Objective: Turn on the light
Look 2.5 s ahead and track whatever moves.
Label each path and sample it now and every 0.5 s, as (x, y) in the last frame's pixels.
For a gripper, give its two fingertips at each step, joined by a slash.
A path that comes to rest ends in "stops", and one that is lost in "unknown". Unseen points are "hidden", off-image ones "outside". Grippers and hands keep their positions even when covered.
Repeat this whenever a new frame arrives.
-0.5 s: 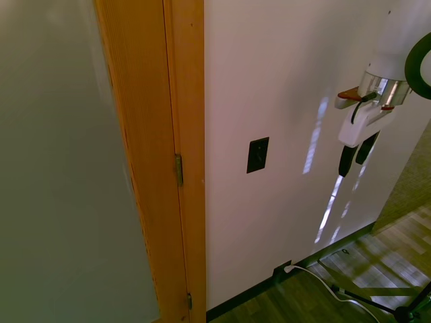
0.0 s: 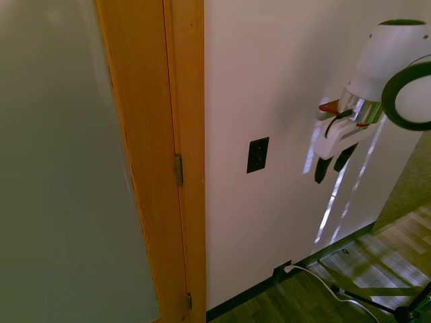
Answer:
robot gripper: (318, 183)/(336, 171) (297, 177)/(314, 168) (276, 171)/(291, 164) (255, 166)/(269, 161) (256, 165)/(264, 162) (257, 165)/(260, 163)

